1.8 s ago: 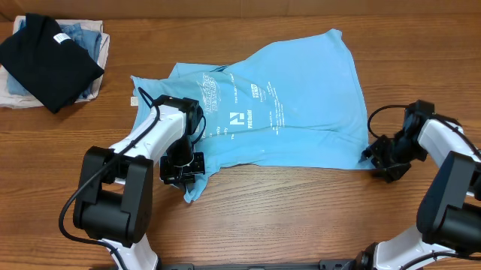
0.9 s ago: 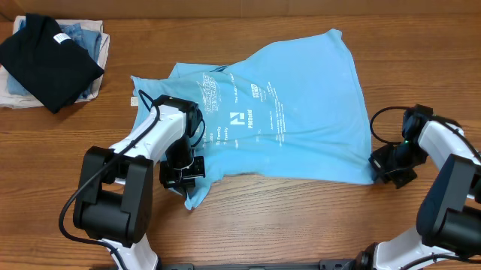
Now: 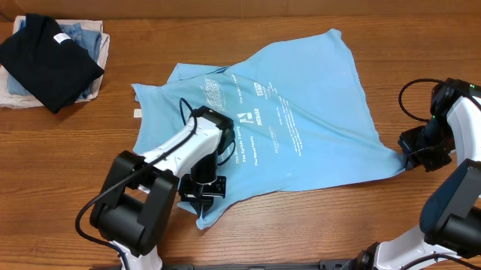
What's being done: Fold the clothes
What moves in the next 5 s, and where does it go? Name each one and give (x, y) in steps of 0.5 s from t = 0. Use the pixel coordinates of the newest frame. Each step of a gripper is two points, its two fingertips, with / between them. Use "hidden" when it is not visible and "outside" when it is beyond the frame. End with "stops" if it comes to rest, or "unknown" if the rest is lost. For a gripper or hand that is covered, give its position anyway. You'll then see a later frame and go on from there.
light blue printed T-shirt: (265, 131) (265, 133) (265, 133) (265, 133) (265, 133) (265, 133) (265, 133) (265, 133) (264, 134) (265, 137) (268, 141)
robot's left gripper: (201, 217)/(202, 217) (188, 212)/(226, 214) (191, 199)/(226, 198) (186, 140)/(212, 135) (177, 135)/(178, 135) (178, 151)/(178, 151) (178, 163)/(178, 162) (178, 163)/(178, 163) (183, 173)/(183, 173) (185, 181)/(185, 181) (169, 190)/(169, 190)
robot's right gripper: (408, 169)/(408, 169) (400, 152)/(421, 179) (399, 147)/(422, 177) (384, 133)/(406, 158) (372, 125)/(375, 128) (360, 137)/(360, 137) (357, 147)/(357, 147) (355, 154)/(356, 154) (356, 156)/(356, 157) (369, 168)/(369, 168) (380, 184)/(380, 184)

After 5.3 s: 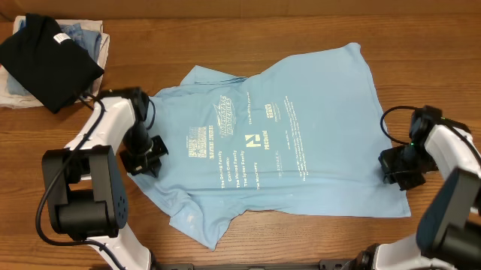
robot's left gripper: (157, 177)/(157, 177) (140, 119)/(161, 108) (184, 60)/(216, 49) (196, 84)/(222, 73) (187, 75)/(212, 65) (192, 78)/(216, 69) (200, 77)/(211, 73) (204, 76)/(205, 75) (194, 81)/(202, 78) (198, 79)/(203, 76) (199, 79)/(203, 77)
robot's right gripper: (385, 183)/(385, 183) (380, 114)/(400, 144) (352, 103)/(375, 127) (335, 107)/(362, 127) (337, 109)/(365, 130) (337, 112)/(365, 133) stops

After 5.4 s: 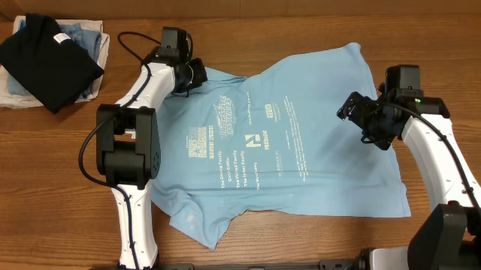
robot's left gripper: (201, 79)/(201, 79) (198, 67)/(198, 67) (194, 64)/(194, 64) (183, 62)/(183, 62) (181, 66)/(181, 66) (180, 68)/(181, 68) (180, 71)/(180, 70) (180, 71)/(180, 70) (180, 66)/(181, 66) (167, 69)/(167, 69) (161, 89)/(161, 89)
robot's right gripper: (338, 114)/(367, 134) (340, 102)/(368, 122) (344, 79)/(371, 98) (337, 80)/(362, 99) (342, 35)/(368, 53) (337, 35)/(363, 50) (341, 42)/(365, 54) (352, 50)/(362, 54) (365, 42)/(366, 43) (376, 49)/(376, 49) (378, 63)/(378, 63)

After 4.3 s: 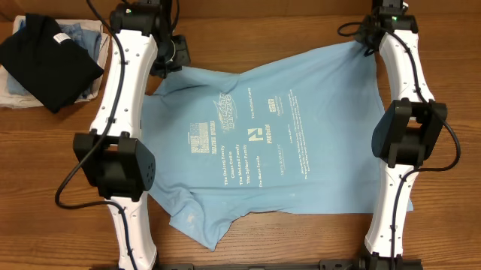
light blue printed T-shirt: (270, 141) (269, 146) (268, 151) (268, 156) (266, 158) (266, 158) (266, 158) (266, 158) (266, 158) (268, 155) (262, 149)
robot's left gripper: (176, 68)/(176, 68) (162, 80)/(162, 80) (159, 93)/(159, 93) (161, 111)/(161, 111) (157, 120)/(157, 120) (134, 126)/(167, 120) (171, 108)/(172, 108) (181, 108)/(181, 108) (183, 111)/(183, 111) (183, 120)/(184, 120) (167, 109)/(169, 109)
robot's right gripper: (375, 42)/(375, 42) (378, 58)/(378, 58) (387, 71)/(387, 71) (403, 76)/(403, 76) (396, 91)/(400, 94) (385, 89)/(408, 103) (384, 90)/(388, 93) (372, 94)/(375, 96) (373, 99)/(376, 101) (377, 94)/(379, 96) (382, 85)/(384, 86)

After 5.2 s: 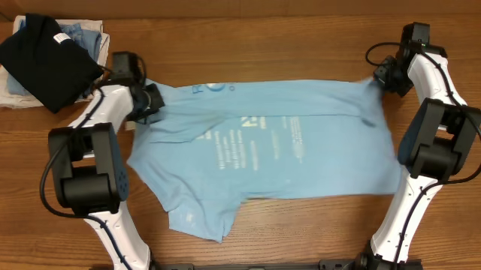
light blue printed T-shirt: (257, 146) (242, 143) stops
robot's left gripper: (152, 108)/(154, 107) (132, 110)/(149, 102) (146, 112)/(156, 108) (157, 134)/(163, 131) (155, 138)/(158, 137) (143, 136)/(146, 134) (121, 109)/(138, 103) (109, 91)/(136, 79) (80, 98)/(123, 75) (111, 136)/(154, 118) (170, 209)/(208, 210)
robot's right gripper: (384, 84)/(386, 86) (392, 74)/(392, 74) (351, 87)/(352, 87) (346, 103)/(349, 104) (349, 101)/(351, 102) (361, 94)/(361, 94) (382, 81)/(387, 84) (383, 32)/(412, 57) (395, 26)/(429, 54) (382, 104)/(419, 130) (374, 115)/(410, 140)

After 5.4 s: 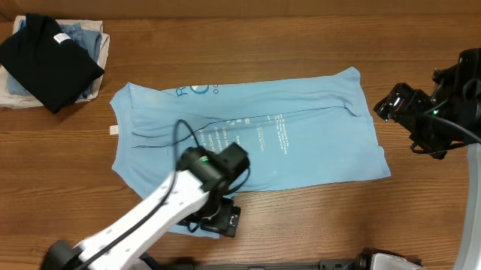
robot's left gripper: (189, 225)/(226, 232) (192, 222)/(223, 229) (189, 232)/(214, 238) (199, 233)/(206, 234) (197, 231)/(198, 231) (196, 226)/(198, 227) (202, 222)/(203, 222) (202, 221)/(204, 222) stops
robot's right gripper: (375, 110)/(411, 135) (378, 111)/(415, 136) (378, 111)/(416, 136) (379, 111)/(416, 136) (379, 110)/(415, 135) (363, 138)/(391, 167) (370, 156)/(390, 188) (368, 166)/(382, 187) (368, 169)/(379, 186) (371, 172)/(379, 185) (375, 178)/(376, 179)

